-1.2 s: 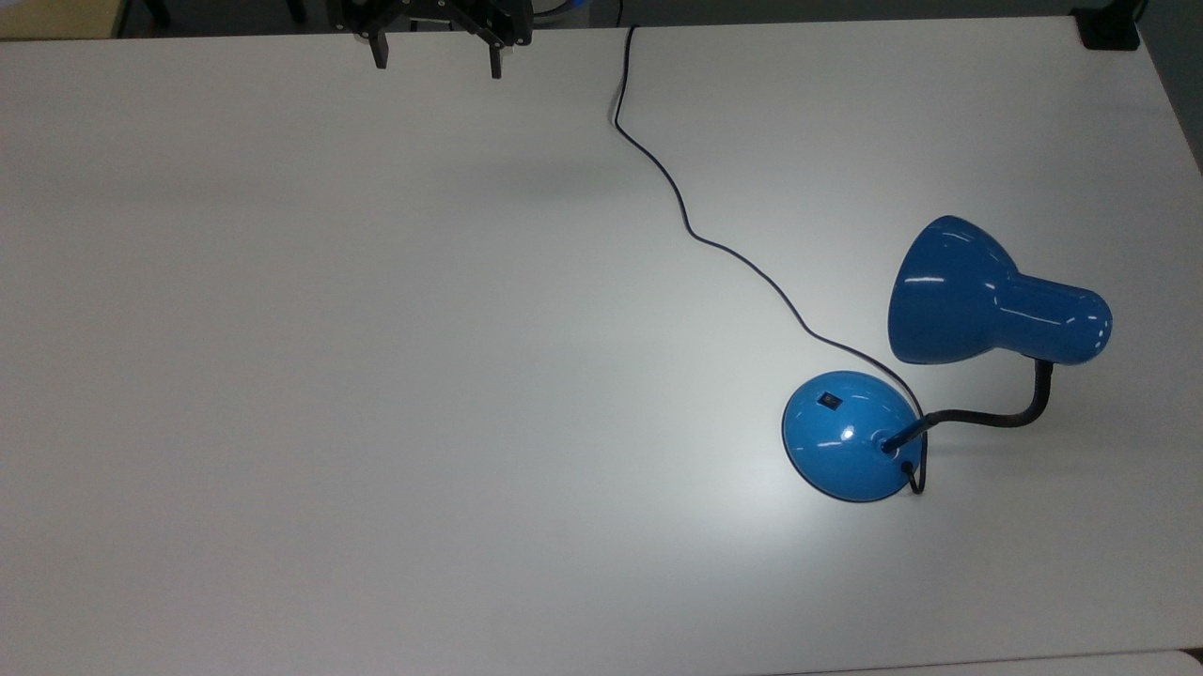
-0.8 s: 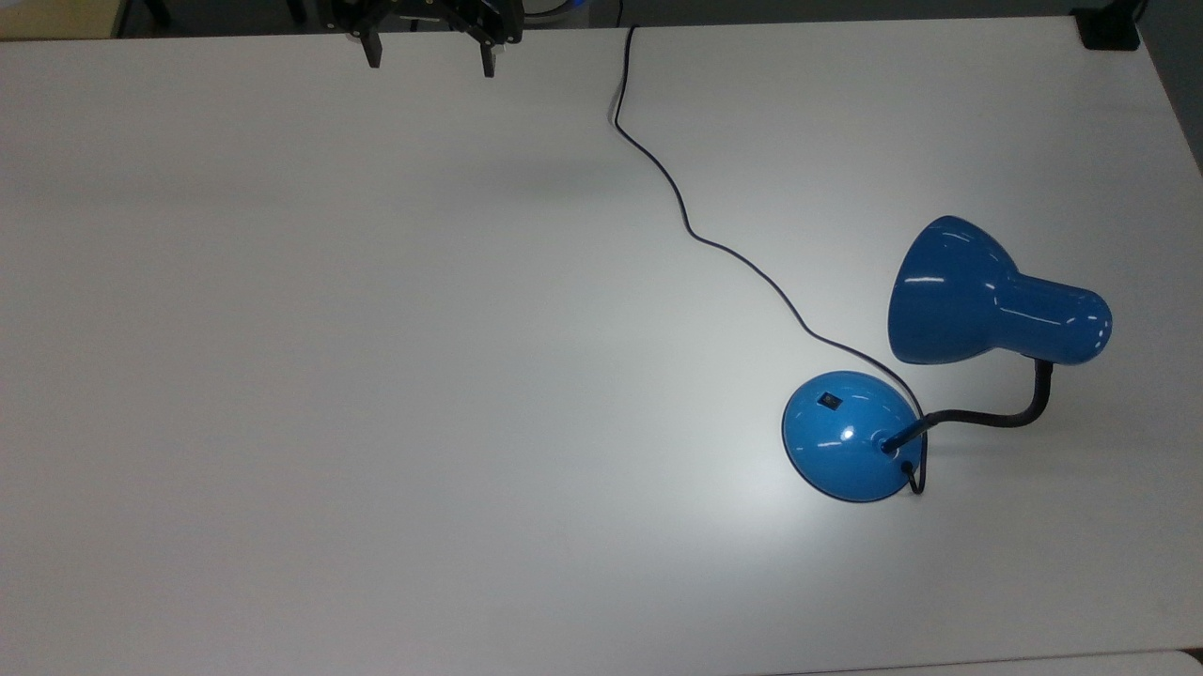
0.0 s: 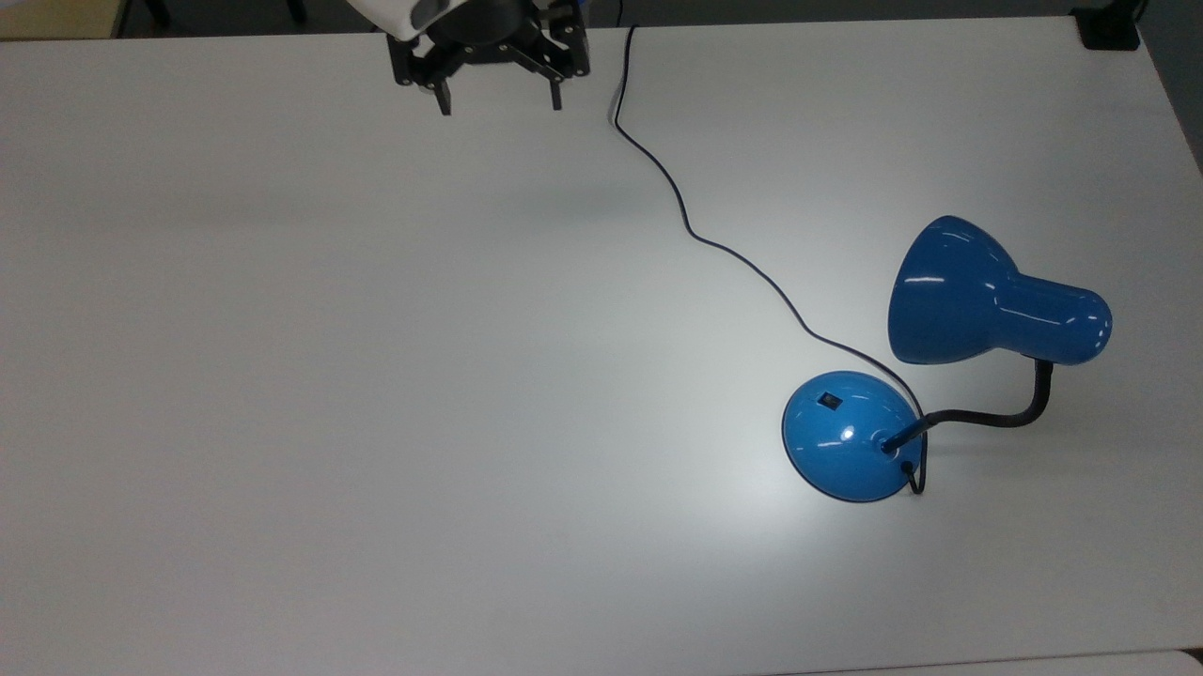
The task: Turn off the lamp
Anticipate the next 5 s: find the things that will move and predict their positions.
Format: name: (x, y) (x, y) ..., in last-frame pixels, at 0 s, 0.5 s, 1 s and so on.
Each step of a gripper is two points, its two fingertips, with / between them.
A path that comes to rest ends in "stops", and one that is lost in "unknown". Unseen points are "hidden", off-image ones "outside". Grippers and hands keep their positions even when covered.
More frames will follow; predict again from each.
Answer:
gripper: (455, 107)/(556, 103) (606, 245)/(661, 225) (741, 318)/(742, 318) (796, 377)/(796, 377) (810, 392)/(811, 391) (809, 393)/(810, 392) (819, 390)/(819, 390) (829, 400)/(830, 399) (826, 397)/(826, 397) (788, 378)/(789, 378) (570, 209)/(620, 200)

